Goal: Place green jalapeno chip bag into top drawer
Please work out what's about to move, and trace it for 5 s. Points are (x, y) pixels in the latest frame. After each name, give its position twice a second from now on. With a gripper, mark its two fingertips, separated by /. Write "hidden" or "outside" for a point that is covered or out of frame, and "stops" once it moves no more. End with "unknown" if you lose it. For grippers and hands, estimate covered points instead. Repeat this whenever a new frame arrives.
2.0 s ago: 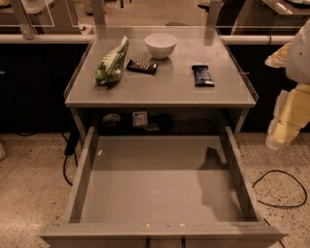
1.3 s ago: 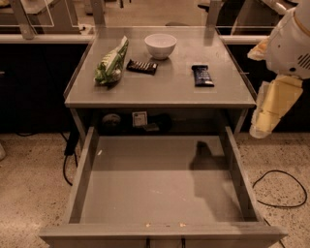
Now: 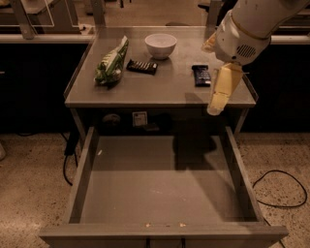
green jalapeno chip bag: (112, 64) (112, 64) (112, 64) (112, 64) (112, 64) (112, 64) (112, 64) (112, 64) (112, 62) (112, 62) (109, 58)
robot gripper with yellow fingers: (202, 48)/(213, 112) (183, 40)/(196, 100) (155, 33)/(172, 88) (134, 30)/(154, 82) (127, 31)/(148, 81) (105, 34)/(130, 81) (99, 32)/(125, 79) (102, 44)/(117, 73) (105, 57)/(111, 62) (106, 56)/(110, 61) (101, 51)/(105, 56)

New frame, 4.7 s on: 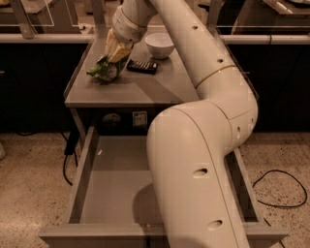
green jalapeno chip bag: (112, 62) (108, 57) (112, 46) (121, 33) (130, 19) (188, 31) (208, 43) (206, 61) (190, 92) (178, 113) (174, 127)
robot gripper with yellow fingers: (106, 56)/(110, 61) (98, 48)/(103, 53) outside outside outside (195, 7)/(201, 12) (197, 16)/(203, 22) (197, 37)/(201, 43) (183, 73)/(187, 79) (172, 96)/(176, 103) (172, 110)/(175, 117)

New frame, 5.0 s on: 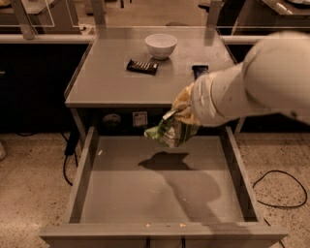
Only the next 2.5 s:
green jalapeno chip bag: (174, 127) (162, 153) (155, 165) (151, 168) stops
robot gripper with yellow fingers: (172, 110)/(175, 117) (162, 139)/(166, 146) (155, 158)/(158, 166) (151, 168)/(153, 176) stops

